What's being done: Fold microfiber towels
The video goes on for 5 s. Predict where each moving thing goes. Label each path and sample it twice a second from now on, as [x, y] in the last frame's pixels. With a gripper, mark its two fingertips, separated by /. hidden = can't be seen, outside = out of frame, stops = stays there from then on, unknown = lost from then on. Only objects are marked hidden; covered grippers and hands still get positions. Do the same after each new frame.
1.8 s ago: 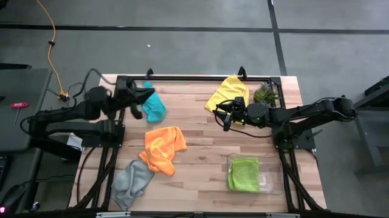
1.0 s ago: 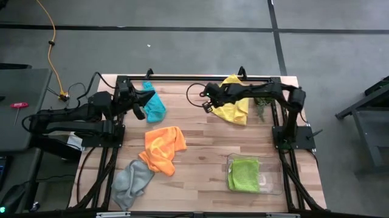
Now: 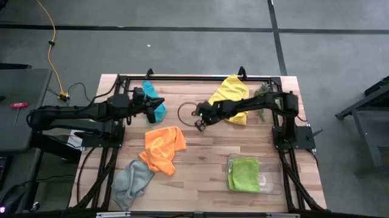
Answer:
yellow microfiber towel: [230, 101] [230, 101] [220, 108] [215, 111] [215, 111] [215, 111] [215, 111] [215, 111] [211, 113] stops
robot's left gripper: [165, 100]/[165, 100] [167, 101]/[167, 101] [172, 107]/[172, 107] [180, 131]/[180, 131] [192, 129]/[192, 130] [193, 122]/[196, 127] [191, 123]/[195, 130] [192, 124]/[194, 130] [190, 127]/[190, 127] stops
robot's right gripper: [206, 117]/[206, 117] [214, 107]/[214, 107] [202, 120]/[202, 120] [197, 121]/[197, 121] [214, 101]/[214, 101] [224, 94]/[224, 94] [226, 94]/[226, 94] [226, 94]/[226, 94] [233, 109]/[233, 109] [229, 121]/[231, 120] [231, 125]/[231, 120]

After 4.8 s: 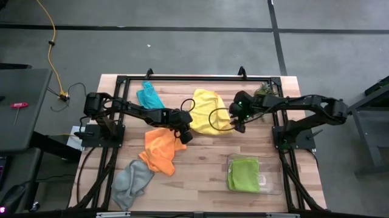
yellow microfiber towel: [209, 114] [209, 114] [209, 114] [209, 114] [209, 114] [209, 114] [208, 108] [207, 100] [206, 93] [206, 90] [196, 89]
robot's left gripper: [190, 129]/[190, 129] [190, 128]/[190, 129] [190, 128]/[190, 128] [190, 128]/[190, 128] [190, 128]/[190, 128] [190, 128]/[190, 128] [191, 128]/[191, 128] [189, 104]/[189, 104] [175, 81]/[175, 81] [177, 76]/[177, 76] [179, 67]/[179, 67]
robot's right gripper: [230, 124]/[231, 119] [230, 125]/[230, 121] [231, 122]/[230, 118] [230, 123]/[229, 119] [229, 125]/[228, 121] [228, 124]/[228, 121] [230, 123]/[230, 122] [233, 105]/[233, 105] [244, 84]/[244, 84] [243, 83]/[243, 83] [248, 74]/[248, 74]

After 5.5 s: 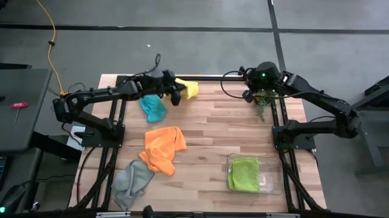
yellow microfiber towel: [182, 89] [191, 104] [196, 114] [195, 111] [191, 108] [190, 107] [190, 107] [190, 107] [191, 106] [197, 95] [201, 90]
robot's left gripper: [186, 87]/[187, 87] [191, 114]/[191, 114] [193, 128]/[193, 128] [193, 107]/[193, 107] [179, 84]/[179, 84] [181, 96]/[181, 96] [184, 95]/[184, 95] [184, 95]/[184, 95] [186, 92]/[186, 92] [185, 73]/[185, 73] [183, 67]/[183, 67]
robot's right gripper: [244, 84]/[244, 84] [234, 99]/[234, 99] [219, 117]/[220, 115] [216, 117]/[219, 115] [212, 121]/[214, 119] [209, 118]/[212, 114] [204, 124]/[208, 122] [201, 119]/[205, 117] [204, 121]/[204, 121] [217, 103]/[217, 103] [222, 95]/[222, 95]

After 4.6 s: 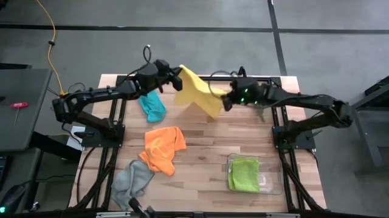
yellow microfiber towel: [199, 92] [202, 89] [205, 85] [207, 81] [208, 74] [208, 89] [207, 103] [206, 111] [206, 109] [207, 106] [207, 105]
robot's left gripper: [182, 68]/[182, 68] [184, 64]/[184, 64] [171, 50]/[171, 50] [184, 63]/[184, 63] [183, 57]/[183, 57] [188, 91]/[188, 91] [182, 112]/[182, 112] [177, 131]/[177, 131] [180, 114]/[180, 114] [178, 103]/[178, 103] [182, 104]/[182, 104]
robot's right gripper: [221, 96]/[221, 96] [221, 91]/[221, 91] [230, 83]/[230, 83] [231, 80]/[231, 80] [237, 66]/[237, 66] [233, 94]/[233, 94] [233, 117]/[233, 117] [233, 128]/[233, 128] [231, 112]/[231, 112] [232, 105]/[232, 105] [232, 104]/[232, 104]

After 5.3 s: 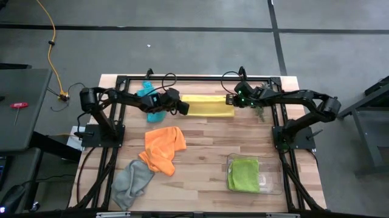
robot's left gripper: [182, 103]/[182, 103] [180, 100]/[182, 101] [180, 90]/[184, 92] [195, 112]/[195, 112] [196, 115]/[196, 115] [195, 120]/[195, 120] [194, 98]/[194, 98] [184, 99]/[184, 99] [185, 105]/[185, 105] stops
robot's right gripper: [233, 103]/[233, 103] [232, 102]/[234, 102] [228, 93]/[234, 93] [231, 104]/[231, 104] [228, 103]/[228, 103] [232, 83]/[232, 83] [235, 93]/[237, 93] [232, 106]/[238, 106] [228, 111]/[234, 111] [231, 115]/[233, 115] [247, 114]/[247, 114]

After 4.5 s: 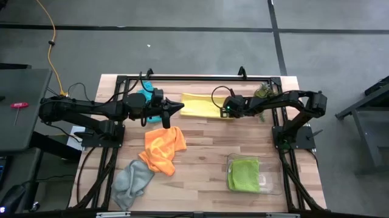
yellow microfiber towel: [207, 106] [210, 108] [212, 110] [214, 112] [227, 119] [230, 123] stops
robot's left gripper: [184, 105]/[184, 105] [184, 103]/[184, 103] [184, 103]/[184, 103] [183, 103]/[183, 103] [195, 118]/[195, 118] [202, 122]/[202, 122] stops
robot's right gripper: [231, 115]/[233, 115] [247, 114]/[247, 114] [231, 115]/[231, 115] [223, 117]/[223, 117] [248, 121]/[248, 121] [248, 120]/[248, 120] [234, 127]/[234, 127] [227, 128]/[227, 128] [221, 126]/[222, 126] [226, 120]/[233, 119] [235, 127]/[243, 127]

